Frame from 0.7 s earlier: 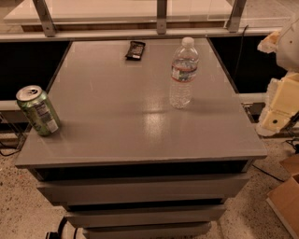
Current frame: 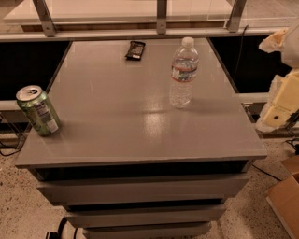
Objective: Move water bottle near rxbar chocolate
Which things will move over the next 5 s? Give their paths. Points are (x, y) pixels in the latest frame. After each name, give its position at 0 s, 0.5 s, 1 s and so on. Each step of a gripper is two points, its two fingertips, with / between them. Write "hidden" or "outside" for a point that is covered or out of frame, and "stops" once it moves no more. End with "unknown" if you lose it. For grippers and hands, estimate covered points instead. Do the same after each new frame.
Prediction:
clear plastic water bottle: (184, 75) (184, 75) (184, 75) (184, 75) (184, 75) (184, 75) (184, 75) (175, 75) (171, 69) (171, 57) (175, 36)
robot gripper: (261, 47)/(261, 127) (265, 48)/(258, 116) (269, 49)/(256, 105) (250, 52)/(238, 102) (231, 55)/(221, 103) (213, 57)/(204, 104) (193, 62)/(183, 103) (174, 66)/(167, 89) (167, 61)/(160, 78) (167, 49)/(160, 65) (171, 29)/(164, 44)

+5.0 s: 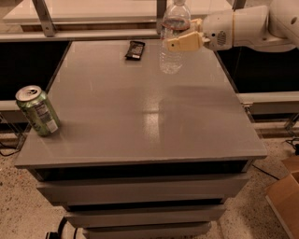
clear plastic water bottle: (175, 36) (177, 24) (177, 20) (176, 21) (179, 21) (181, 20) (175, 16) (170, 16) (166, 22) (161, 28) (158, 32)
robot gripper: (171, 29)/(164, 44) (172, 20)/(166, 31) (171, 17)/(165, 25) (170, 17)/(164, 25) (174, 18)/(167, 25) (179, 19)/(169, 25) (174, 16)/(164, 22) (169, 14)/(159, 22) (165, 19)/(155, 28) (160, 25)/(151, 34) (157, 28)/(148, 36)

